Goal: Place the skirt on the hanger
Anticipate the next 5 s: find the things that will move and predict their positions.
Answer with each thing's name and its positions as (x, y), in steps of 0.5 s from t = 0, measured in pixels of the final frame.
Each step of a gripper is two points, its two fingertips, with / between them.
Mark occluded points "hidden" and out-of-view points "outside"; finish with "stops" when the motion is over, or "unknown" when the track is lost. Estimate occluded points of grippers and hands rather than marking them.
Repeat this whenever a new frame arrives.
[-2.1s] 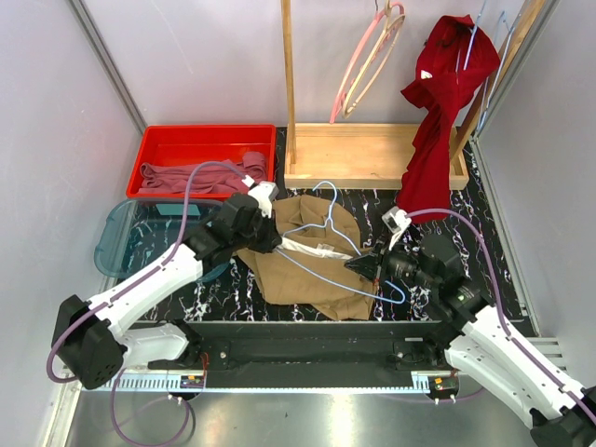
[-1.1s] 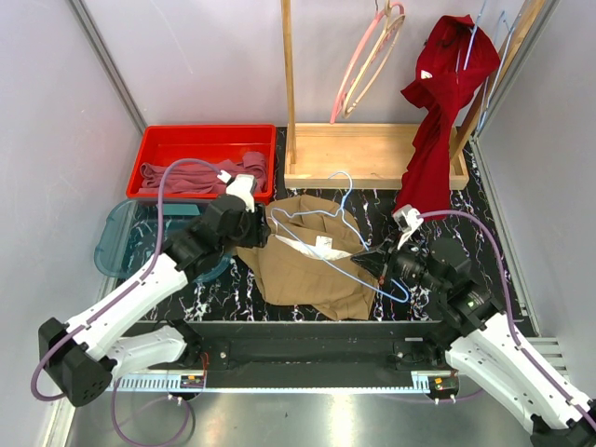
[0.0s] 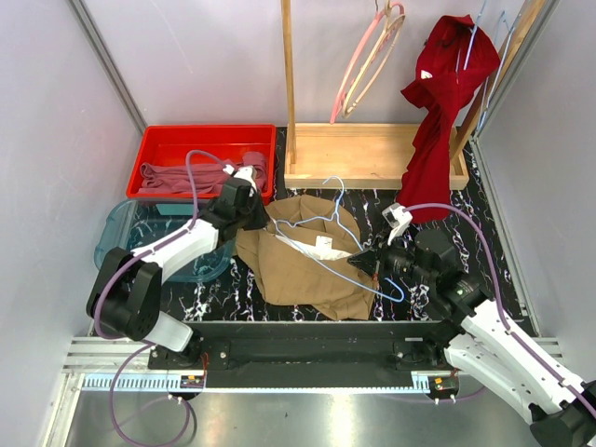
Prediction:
light blue wire hanger: (333, 245) (331, 247) (325, 239) (322, 236) (318, 238) (316, 243) (314, 248) (303, 248) (291, 244) (281, 237) (278, 233)
robot's left gripper: (265, 218)/(268, 218) (266, 219)/(266, 219) (267, 219)/(267, 219) (272, 219)/(272, 219) (265, 225)/(280, 224) (256, 201)/(281, 207) (293, 221)/(300, 240) (313, 230)/(313, 235) (309, 225)/(309, 225) (289, 201)/(289, 201) (283, 196)/(283, 196)
robot's right gripper: (349, 258)/(349, 258) (346, 260)/(346, 260) (339, 249)/(339, 249) (333, 252)/(333, 252) (325, 253)/(325, 253) (331, 252)/(331, 252) (325, 266)/(325, 266) (322, 271)/(322, 271) (335, 249)/(345, 243) (353, 246)/(353, 246) (340, 282)/(340, 282)

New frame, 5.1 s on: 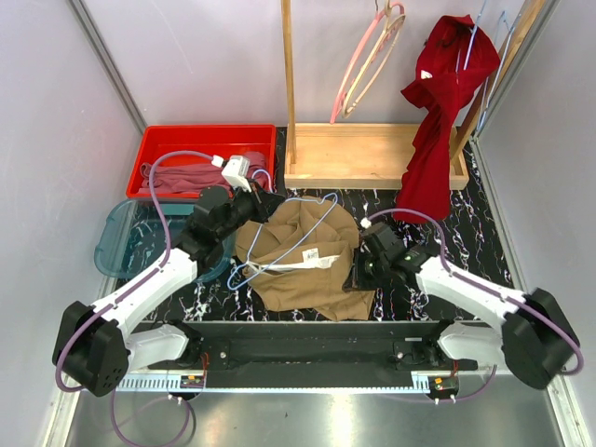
tan skirt: (308, 259) (303, 252) (303, 243) stops
light blue wire hanger: (277, 233) (277, 233) (274, 236) (274, 237) (274, 237) (274, 237) (274, 237) (273, 236) (270, 242) (273, 253) (273, 255)
robot's left gripper: (283, 196)/(283, 196) (280, 197)/(280, 197) (275, 204)/(275, 204) (275, 202)/(275, 202) (275, 202)/(275, 202) (275, 202)/(275, 202) (275, 202)/(275, 202) (273, 201)/(273, 201) (270, 210)/(270, 210) (276, 224)/(276, 224) (276, 230)/(276, 230)
robot's right gripper: (345, 288)/(345, 288) (350, 277)/(350, 277) (355, 244)/(357, 244) (333, 226)/(338, 224) (322, 226)/(329, 222) (330, 233)/(337, 226) (336, 231)/(337, 230) (344, 221)/(344, 221) (346, 213)/(346, 213) (348, 212)/(348, 212) (353, 208)/(353, 208)

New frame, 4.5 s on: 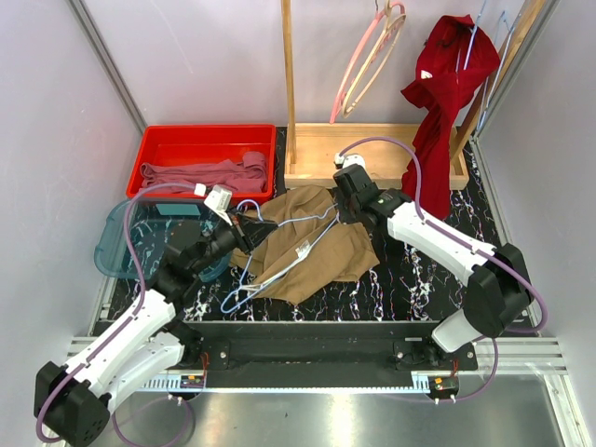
tan skirt: (304, 245) (304, 245) (304, 246) (304, 247) (305, 247) (305, 247) (304, 248) (303, 245) (290, 230) (291, 261) (293, 277)
light blue wire hanger: (273, 252) (273, 255) (273, 256) (274, 257) (277, 257) (277, 255) (277, 252) (275, 237) (267, 189) (270, 211) (271, 247)
robot's left gripper: (276, 223)/(276, 223) (276, 230)/(276, 230) (273, 226)/(273, 226) (277, 228)/(277, 228) (283, 230)/(283, 230) (287, 228)/(287, 228) (284, 224)/(284, 224) (279, 210)/(279, 210) (269, 152)/(269, 152) (274, 181)/(274, 181) (275, 238)/(275, 238)
robot's right gripper: (348, 212)/(348, 212) (353, 208)/(353, 208) (346, 215)/(346, 215) (345, 216)/(345, 216) (350, 212)/(350, 212) (340, 220)/(340, 220) (329, 231)/(329, 231) (348, 209)/(369, 203) (351, 191)/(374, 180) (364, 200)/(388, 171) (310, 246)/(315, 218)

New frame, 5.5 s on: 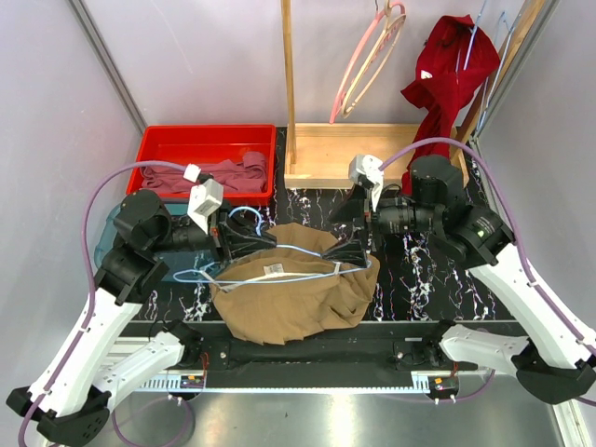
tan skirt: (293, 284) (293, 284) (295, 282) (319, 241) (341, 218) (351, 218) (357, 223) (358, 226) (334, 201) (299, 166) (302, 184)
light blue wire hanger: (269, 259) (272, 256) (299, 237) (328, 169) (341, 135) (342, 131) (340, 132) (327, 133) (319, 90) (312, 63) (300, 72)
pink plastic hanger: (364, 58) (364, 58) (364, 58) (364, 58) (364, 58) (366, 58) (369, 58) (376, 59) (372, 58) (373, 55) (376, 56)
robot's left gripper: (276, 241)/(276, 241) (280, 237)/(280, 237) (248, 186)/(272, 209) (190, 176)/(224, 178) (195, 180)/(229, 179) (200, 180)/(234, 178) (202, 181)/(236, 179) (202, 183)/(236, 181) stops
robot's right gripper: (322, 253)/(326, 220) (309, 257)/(311, 236) (322, 248)/(322, 248) (352, 173)/(352, 173) (357, 126)/(357, 126) (400, 142)/(400, 142) (372, 137)/(372, 137) (330, 139)/(330, 139) (316, 100)/(316, 100) (311, 65)/(311, 65) (299, 83)/(299, 83)

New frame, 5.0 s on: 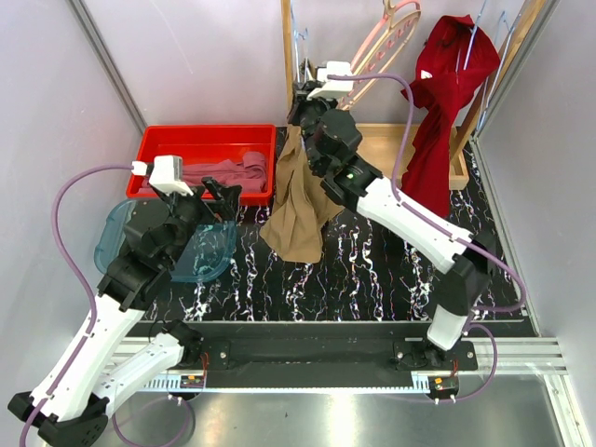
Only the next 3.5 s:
tan skirt: (302, 185) (297, 188) (302, 181) (317, 166) (323, 163) stops
light blue wire hanger: (299, 73) (292, 75) (312, 60) (328, 50) (330, 57) (329, 62) stops
robot's left gripper: (205, 186)/(239, 185) (204, 190)/(238, 189) (205, 191)/(238, 190) (205, 192)/(239, 191) (205, 194)/(239, 193) (199, 202)/(232, 199) (196, 210)/(229, 206) (197, 216)/(230, 211)
robot's right gripper: (298, 82)/(298, 82) (289, 92)/(289, 92) (300, 79)/(300, 79) (329, 49)/(329, 49) (316, 74)/(343, 80) (373, 68)/(412, 77) (411, 187)/(447, 194) (410, 216)/(445, 224)

